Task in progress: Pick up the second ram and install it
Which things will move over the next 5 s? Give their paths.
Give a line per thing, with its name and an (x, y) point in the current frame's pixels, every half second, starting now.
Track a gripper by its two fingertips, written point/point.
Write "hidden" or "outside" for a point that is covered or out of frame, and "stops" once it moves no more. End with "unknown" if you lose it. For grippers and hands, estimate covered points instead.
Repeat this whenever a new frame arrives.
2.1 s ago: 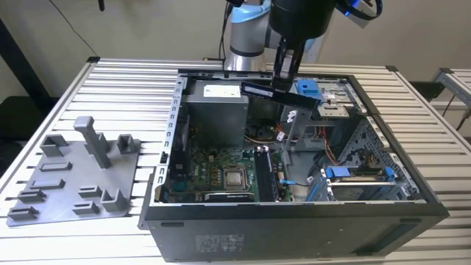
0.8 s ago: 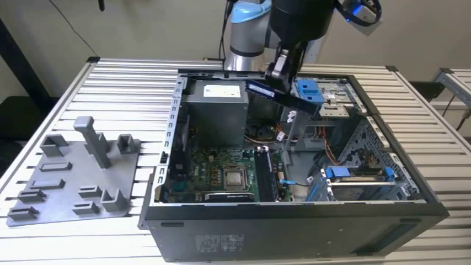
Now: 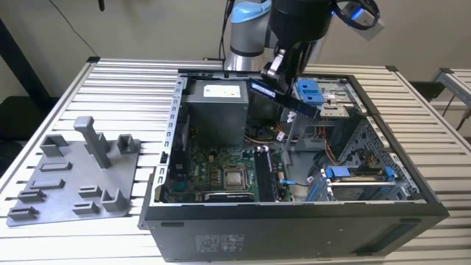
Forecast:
RAM stick: (284, 99) (284, 101) (285, 103) (285, 104) (285, 105) (284, 107) (284, 108) (284, 109) stops
gripper: (283, 98)/(282, 99) (283, 99)/(282, 100) (284, 102)/(282, 103) (284, 103)/(283, 105) (283, 104)/(282, 106) (282, 105)/(281, 106) (283, 106)/(281, 107) stops

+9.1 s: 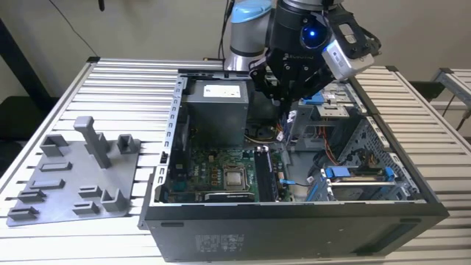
RAM stick: (283, 117) (283, 117) (282, 118) (281, 118) (280, 119) (280, 121) (280, 123) (280, 125) (280, 128) (280, 130) (280, 132)
gripper: (283, 114)/(280, 114) (282, 114)/(279, 114) (281, 113)/(278, 113) (280, 112)/(277, 112) (280, 113)/(277, 113) (280, 115)/(278, 115) (280, 117)/(277, 117) (280, 118)/(277, 118) (279, 120)/(277, 120) (279, 123)/(277, 123) (280, 125)/(278, 125)

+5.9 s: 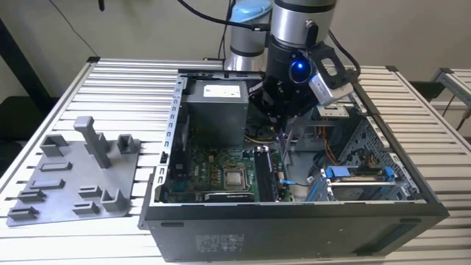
RAM stick: (280, 135) (279, 139) (278, 142) (278, 144) (277, 147) (274, 150) (269, 153) (266, 156) (264, 160) (264, 164) (264, 168)
gripper: (281, 128)/(278, 128) (280, 131)/(278, 131) (279, 134)/(277, 134) (278, 137)/(276, 137) (279, 139)/(277, 139) (275, 142)/(273, 142) (269, 145)/(267, 145) (267, 148)/(265, 148) (266, 151)/(264, 151) (266, 157)/(264, 157) (266, 162)/(264, 162)

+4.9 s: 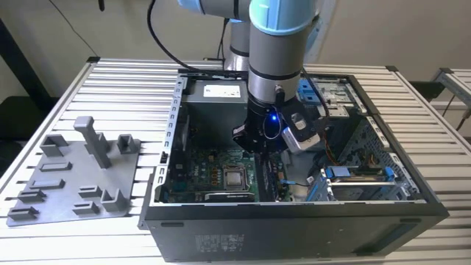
gripper: (266, 161)/(264, 161) (266, 166)/(264, 166) (266, 166)/(264, 166) (266, 168)/(264, 168) stops

